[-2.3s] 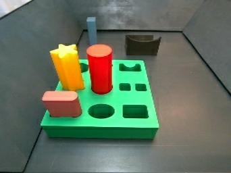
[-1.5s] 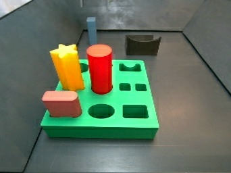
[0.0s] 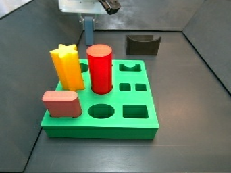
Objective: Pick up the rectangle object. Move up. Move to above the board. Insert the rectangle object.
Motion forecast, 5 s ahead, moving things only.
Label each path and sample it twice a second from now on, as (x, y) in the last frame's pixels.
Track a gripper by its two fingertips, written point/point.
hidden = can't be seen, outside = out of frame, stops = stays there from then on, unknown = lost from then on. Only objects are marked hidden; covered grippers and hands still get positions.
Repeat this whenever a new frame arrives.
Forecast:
blue rectangular block: (89, 31) (89, 27) (89, 23) (88, 17) (83, 7) (81, 1) hidden hidden hidden hidden hidden
gripper: (95, 30)/(86, 30) (95, 29)/(86, 29) (94, 27)/(85, 27) (94, 16)/(84, 16) (89, 4)/(79, 5) outside outside outside outside outside outside

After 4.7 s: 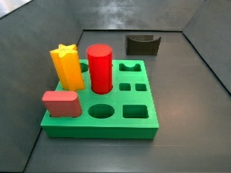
blue rectangular block: hidden hidden hidden hidden hidden hidden (113, 22) (120, 30) (131, 48) (140, 70) (140, 82)
gripper: outside outside outside outside outside outside (114, 17)/(113, 10) (119, 32)/(123, 24) (127, 52)/(134, 41) (140, 79)/(141, 67) (140, 90)/(139, 77)

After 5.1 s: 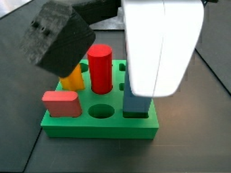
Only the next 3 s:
blue rectangular block: (139, 85) (137, 89) (138, 91) (139, 93) (139, 95) (138, 93) (132, 95)
green board with shaped holes: (101, 99) (101, 99) (101, 99) (101, 99) (101, 99) (101, 99) (96, 98)
yellow star peg: (68, 68) (68, 68) hidden hidden hidden hidden (62, 66)
pink rounded block: (62, 104) (62, 104) (62, 104) (62, 104) (62, 104) (62, 104) (57, 102)
gripper: (140, 93)/(138, 79) (138, 97)/(135, 84) (141, 105)/(137, 91) (143, 104)/(139, 90) (141, 102)/(137, 88) (140, 100)/(136, 87) (133, 104)/(131, 91)

